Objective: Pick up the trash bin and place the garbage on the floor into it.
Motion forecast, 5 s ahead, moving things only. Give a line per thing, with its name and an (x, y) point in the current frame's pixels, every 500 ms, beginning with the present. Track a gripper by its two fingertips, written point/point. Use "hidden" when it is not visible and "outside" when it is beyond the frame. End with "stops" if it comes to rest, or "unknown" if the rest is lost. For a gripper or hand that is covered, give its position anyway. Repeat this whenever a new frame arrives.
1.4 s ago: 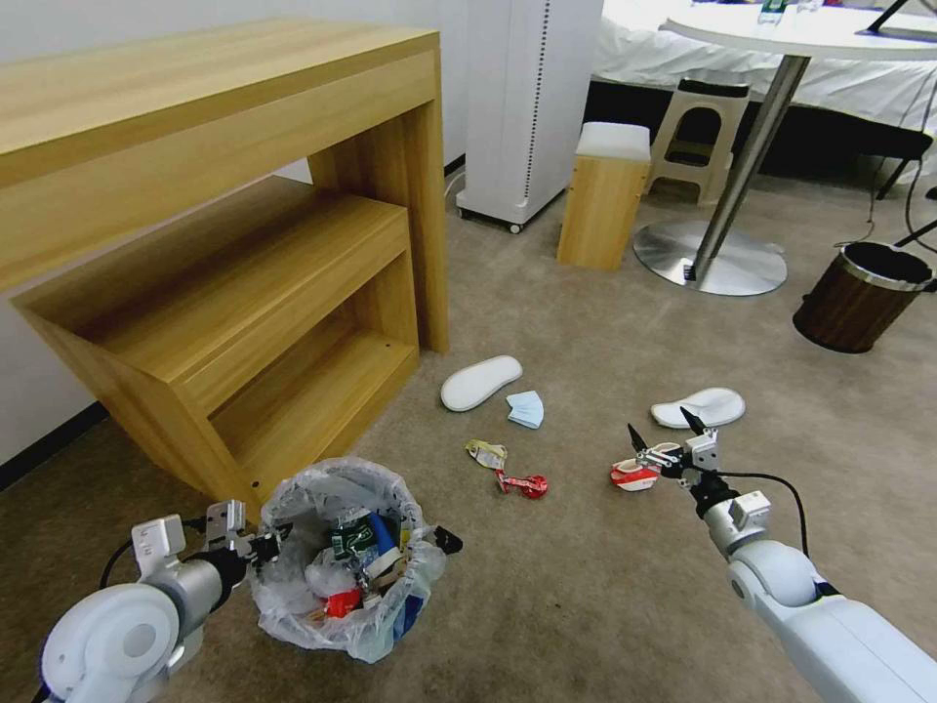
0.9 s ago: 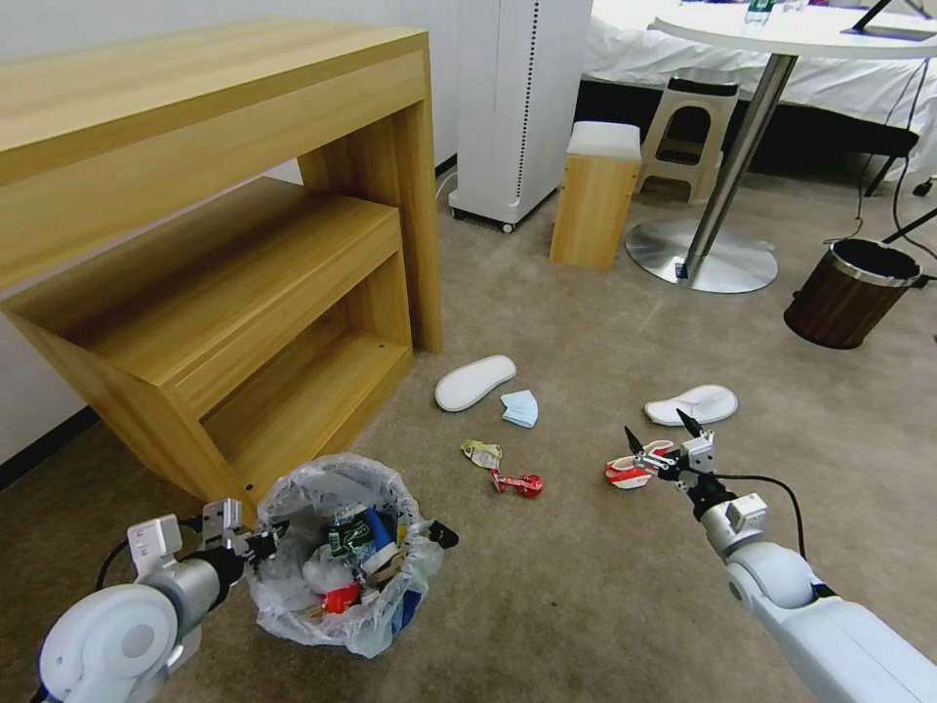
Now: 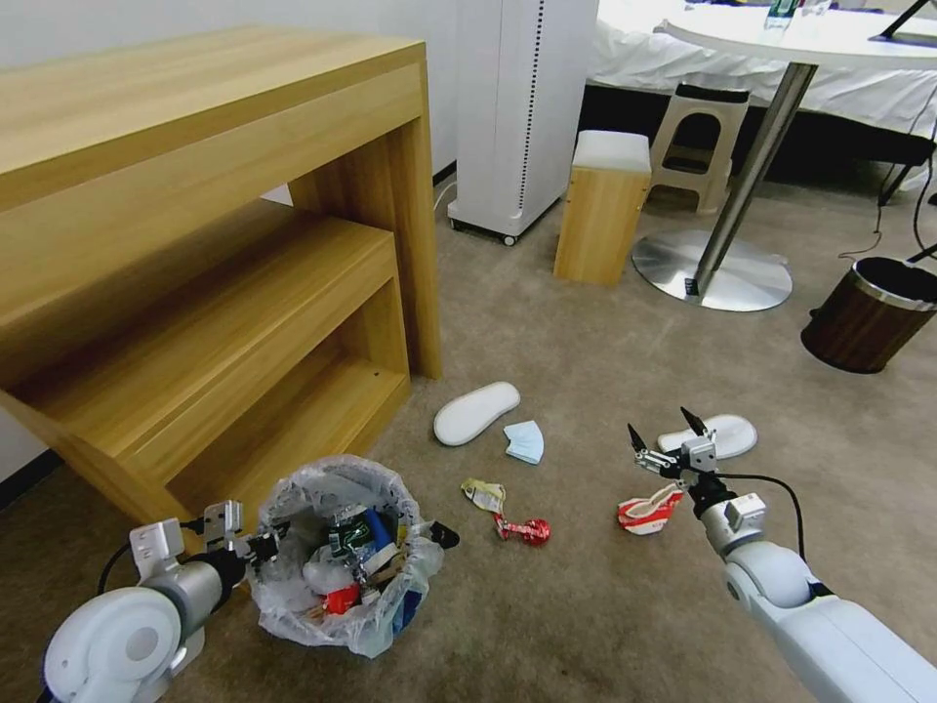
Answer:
crushed red soda can: (523, 530) (523, 535) (523, 541) (523, 545) (523, 545) (523, 545) (524, 554) (525, 565) (527, 577) (527, 584) (527, 587)
crushed red and white paper cup: (649, 511) (649, 516) (650, 521) (650, 524) (650, 524) (650, 524) (655, 535) (659, 546) (663, 556) (665, 562) (666, 565)
robot's right gripper: (682, 410)/(629, 427) (680, 410)/(627, 427) (675, 412)/(623, 432) (672, 420)/(622, 444) (660, 443)/(614, 472) (670, 436)/(623, 465) (670, 435)/(623, 464) (670, 436)/(623, 464) (670, 436)/(622, 465) (666, 437)/(619, 467) (685, 442)/(642, 479)

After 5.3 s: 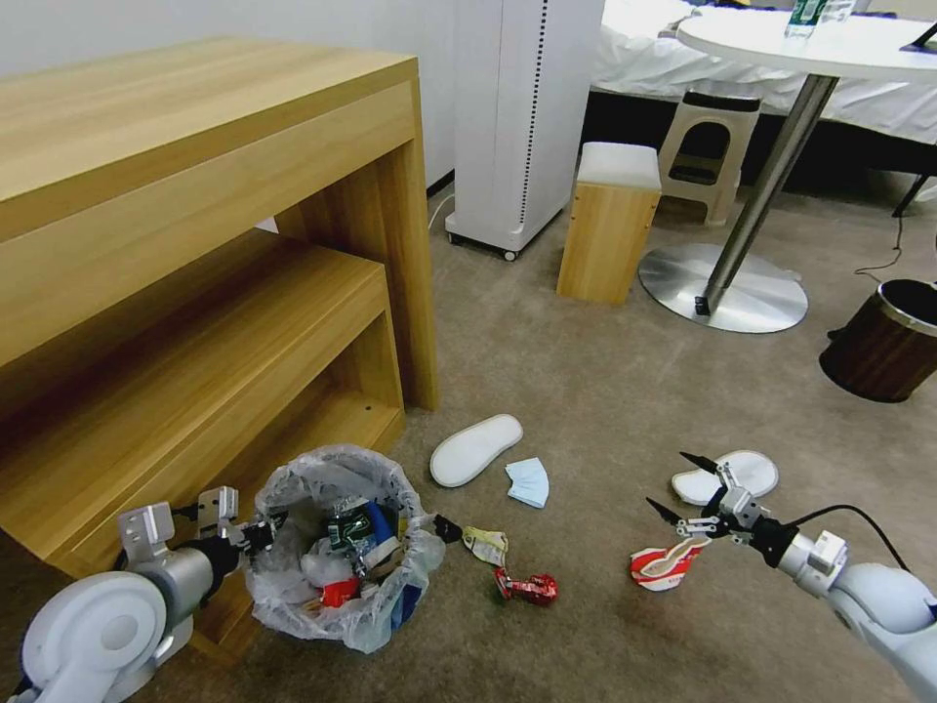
robot's right gripper: (681, 457)/(648, 503) (633, 482)/(616, 539) (591, 514)/(573, 572) (567, 548)/(550, 607) (569, 554)/(549, 606) (570, 548)/(547, 600) (568, 547)/(548, 599) (552, 552)/(532, 604) (543, 556)/(524, 606) (536, 562)/(518, 610) (536, 556)/(518, 601)

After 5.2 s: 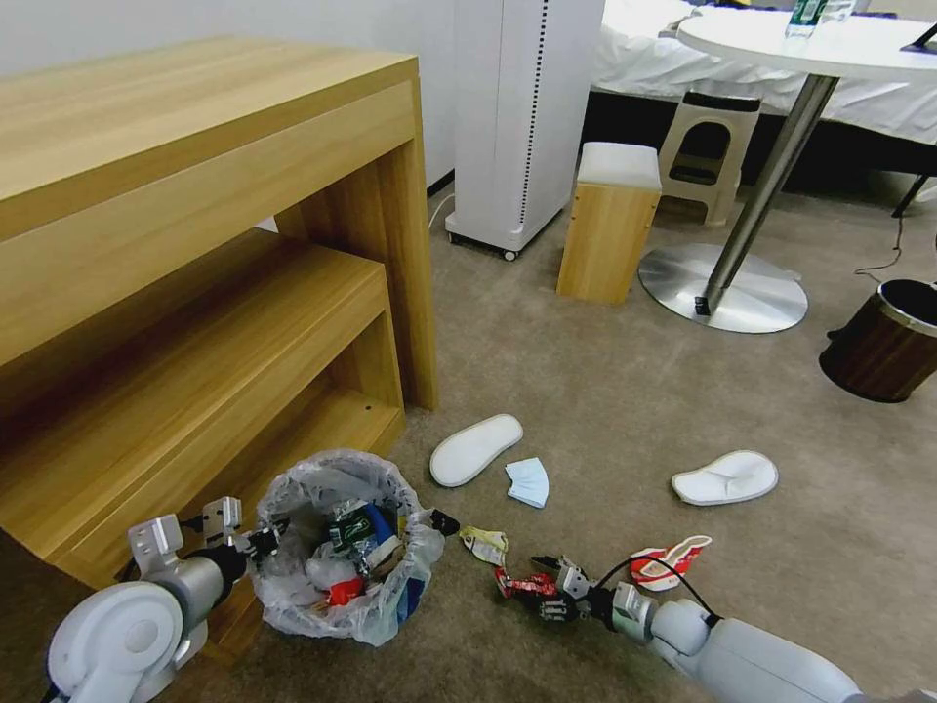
trash bin with plastic liner: (348, 548) (349, 550) (350, 553) (350, 561) (353, 569) (358, 573) (361, 569) (362, 566) (364, 569) stops
crushed red soda can: (527, 584) (530, 571) (534, 558) (548, 509) (529, 473) (472, 471) (409, 520) (379, 565) (351, 562) (343, 558) (340, 584)
robot's left gripper: (289, 526)/(289, 525) (289, 525)/(289, 525) (290, 528)/(291, 528) (293, 535)/(293, 535) (296, 541)/(297, 541) (304, 543)/(304, 543) stops
robot's right gripper: (533, 562)/(520, 595) (530, 566)/(520, 591) (533, 550)/(522, 573) (555, 491)/(541, 514) (542, 449)/(528, 475) (476, 444)/(463, 476) (404, 500)/(395, 538) (382, 544)/(376, 583) (349, 539)/(344, 577) (345, 538)/(340, 575) (353, 528)/(344, 596)

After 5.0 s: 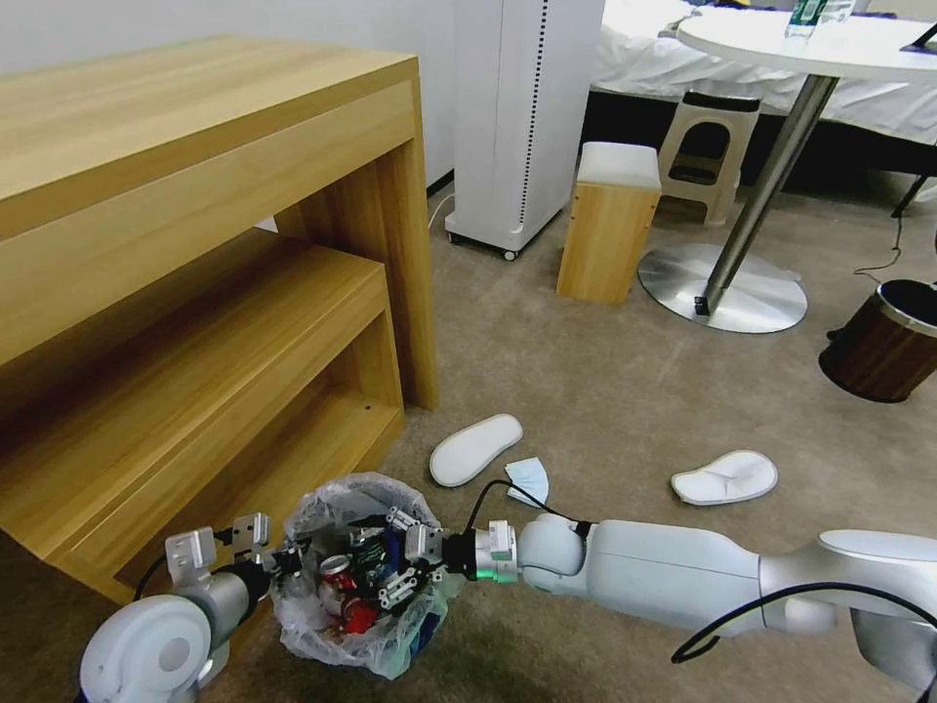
trash bin with plastic liner: (366, 574) (365, 574) (354, 568) (352, 564) (352, 561) (355, 562) (356, 564) (356, 564) (355, 562) stops
robot's left gripper: (311, 545)/(311, 545) (308, 548)/(308, 548) (295, 542)/(296, 541) (294, 537)/(295, 537) stops
robot's right gripper: (353, 528)/(344, 596) (372, 510)/(358, 583) (454, 425)/(427, 480) (561, 386)/(524, 428) (616, 399)/(575, 433) (653, 448)/(617, 489) (661, 481)/(652, 540) (655, 485)/(655, 544) (643, 503)/(647, 562) (675, 513)/(683, 576) (684, 520)/(691, 581)

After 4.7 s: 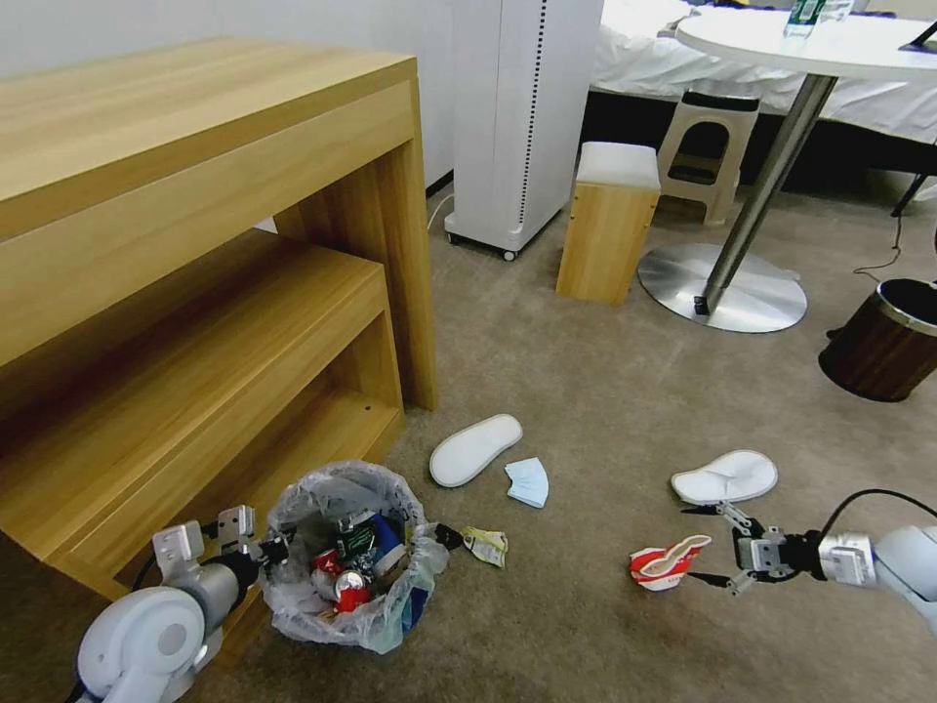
crushed red and white paper cup: (666, 565) (666, 565) (666, 565) (666, 565) (668, 562) (672, 568) (669, 568) (631, 542) (585, 491) (535, 443) (485, 430)
robot's right gripper: (686, 513)/(693, 576) (671, 527)/(679, 587) (658, 543)/(666, 602) (663, 562)/(671, 620) (670, 566)/(675, 620) (662, 569)/(664, 599) (658, 575)/(658, 576) (622, 541)/(622, 541) (563, 460)/(563, 460) (521, 431)/(521, 431) (482, 417)/(481, 417)

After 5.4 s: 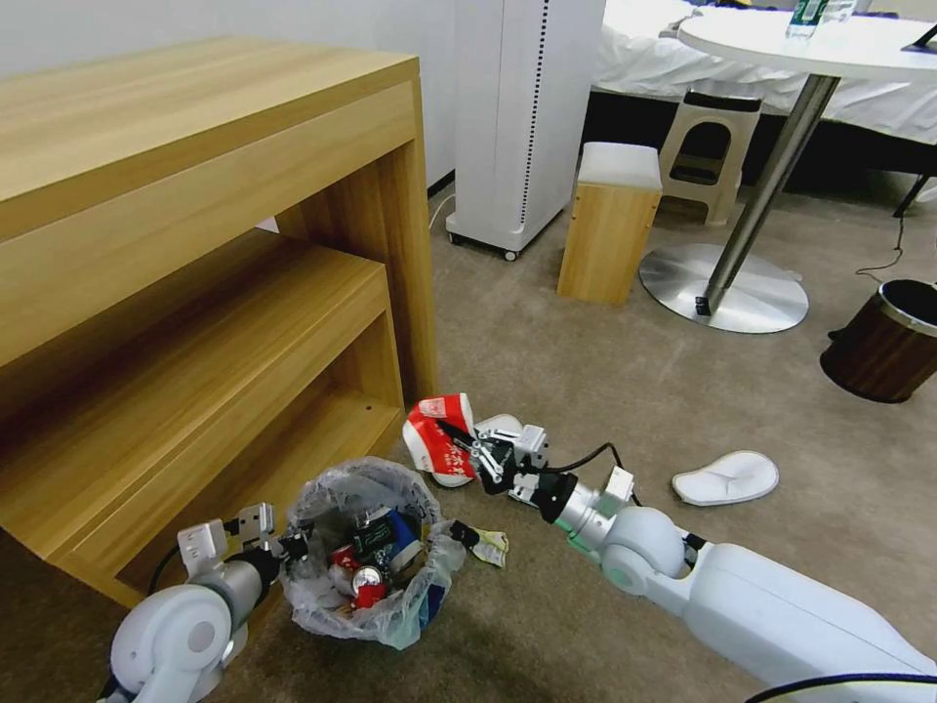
crushed red and white paper cup: (441, 435) (417, 465) (394, 496) (370, 526) (361, 562) (361, 566) (352, 563) stops
robot's right gripper: (438, 423)/(437, 424) (383, 449)/(383, 449) (356, 495)/(356, 495) (369, 511)/(365, 516) (376, 495)/(352, 531) (395, 443)/(355, 494) (471, 374)/(430, 415) (539, 369)/(498, 405) (573, 426)/(538, 462) (570, 453)/(538, 491) (562, 492)/(535, 534)

